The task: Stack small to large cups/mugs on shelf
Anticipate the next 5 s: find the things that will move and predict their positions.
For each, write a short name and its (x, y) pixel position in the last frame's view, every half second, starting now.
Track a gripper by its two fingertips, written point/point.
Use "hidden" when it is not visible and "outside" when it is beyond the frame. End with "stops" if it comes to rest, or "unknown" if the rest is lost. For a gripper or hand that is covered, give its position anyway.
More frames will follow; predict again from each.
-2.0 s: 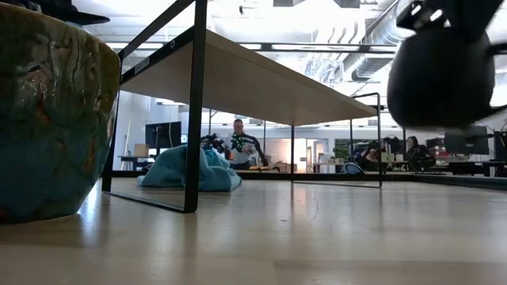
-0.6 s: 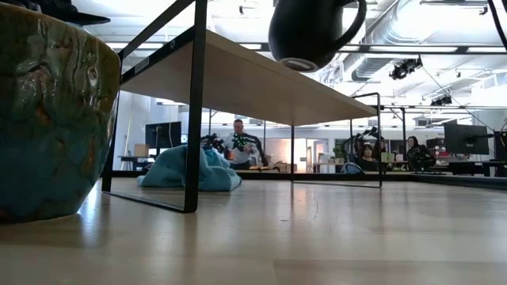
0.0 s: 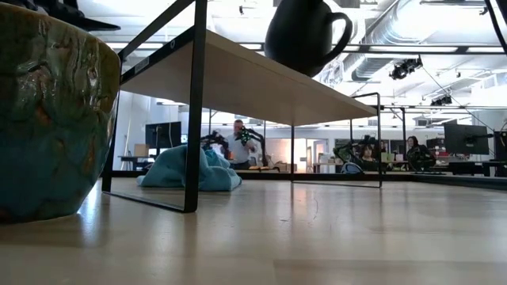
black mug: (302, 39) (297, 41) (288, 43) (282, 46) (284, 51) (285, 48) (284, 46) (276, 41) (276, 43) (272, 39) (269, 36)
robot's right gripper: (316, 7)/(316, 7) (310, 19)/(310, 19) (295, 21)/(295, 21) (292, 24)/(292, 24) (290, 30)/(290, 30) (291, 26)/(291, 26) (292, 21)/(292, 21) (285, 16)/(285, 16) (284, 20)/(284, 20) (282, 15)/(282, 17) (278, 9)/(277, 11)

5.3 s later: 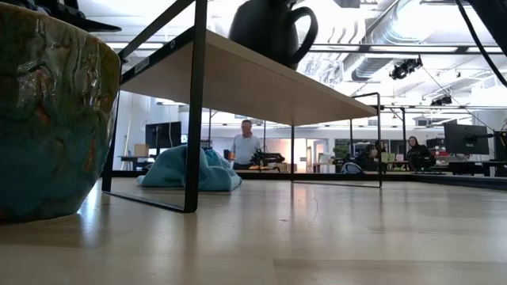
black mug: (267, 34) (267, 37) (270, 40) (273, 44) (275, 44) (277, 44) (278, 44) (279, 44) (280, 42) (279, 43) (278, 47)
wooden shelf with black metal frame: (239, 93) (239, 93) (242, 94) (245, 95) (247, 96) stops
robot's right gripper: (277, 2)/(275, 8) (276, 8)/(274, 15) (275, 21)/(274, 23) (279, 25)/(279, 26) (281, 25)/(281, 26) (283, 25)/(283, 25) (283, 24)/(283, 24) (283, 21)/(283, 21) (285, 15)/(285, 15) (283, 24)/(283, 24) (279, 22)/(279, 22)

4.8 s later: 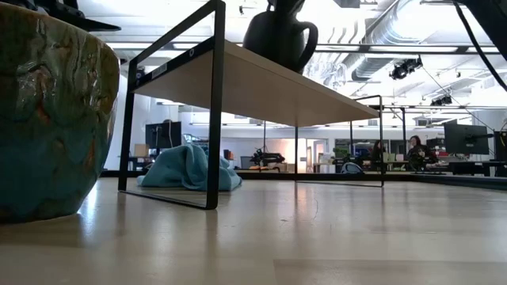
robot's left gripper: (126, 46)/(121, 16) (126, 46)/(121, 16) (126, 46)/(121, 16) (125, 44)/(119, 14) (125, 44)/(119, 14) (125, 44)/(119, 14) (125, 44)/(119, 14) (119, 38)/(112, 7) outside (39, 10)/outside (56, 18)/outside
robot's right gripper: (281, 22)/(281, 22) (282, 27)/(282, 27) (283, 27)/(283, 27) (282, 31)/(282, 31) (283, 29)/(280, 36) (281, 24)/(278, 35) outside/(286, 6) outside outside outside outside

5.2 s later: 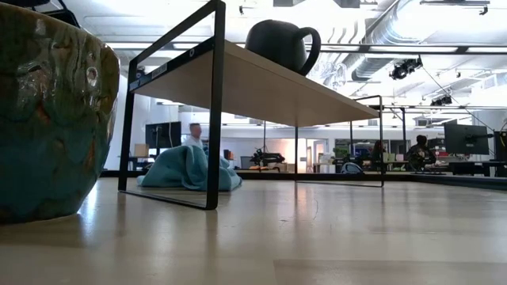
robot's left gripper: (68, 23)/outside (76, 27)/outside (89, 34)/outside (100, 40)/(88, 5) (83, 30)/outside (76, 27)/outside (74, 26)/outside (74, 27)/outside (73, 21)/outside outside outside
robot's right gripper: outside outside outside outside outside outside/(407, 5) (416, 3)/(405, 15) outside outside/(410, 10) (418, 4)/(406, 17) (416, 7)/(405, 19)

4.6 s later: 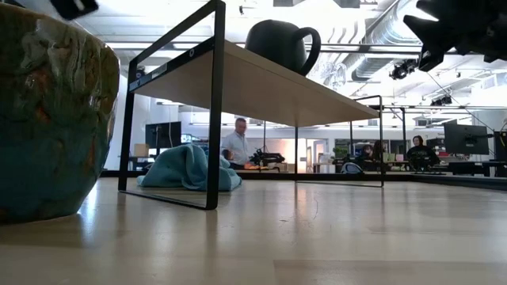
robot's left gripper: outside outside outside outside outside outside outside outside (77, 18)/outside (116, 29)/(78, 1) (106, 48)/(55, 23)

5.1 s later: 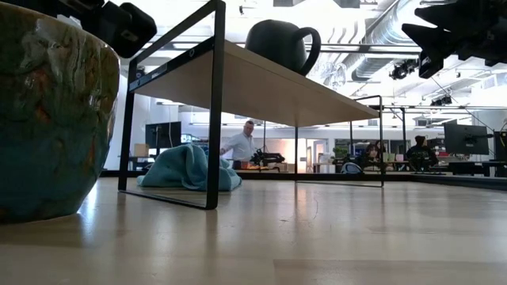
large green and teal glazed cup: (41, 112) (41, 112) (43, 112) (44, 112) (46, 112) (33, 110) (25, 109) stops
robot's left gripper: (109, 49)/(59, 25) (118, 51)/(69, 33) (127, 60)/(79, 45) (116, 64)/(66, 44) (92, 72)/(42, 45) (61, 62)/(2, 20) (54, 48)/outside (69, 58)/(16, 30) (72, 66)/(18, 43) (67, 64)/(10, 38) (62, 84)/(4, 60)

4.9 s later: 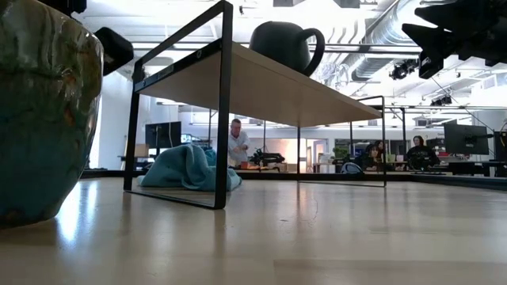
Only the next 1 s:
large green and teal glazed cup: (25, 109) (17, 109) (9, 109)
robot's left gripper: (67, 75)/(11, 51) (51, 85)/outside outside

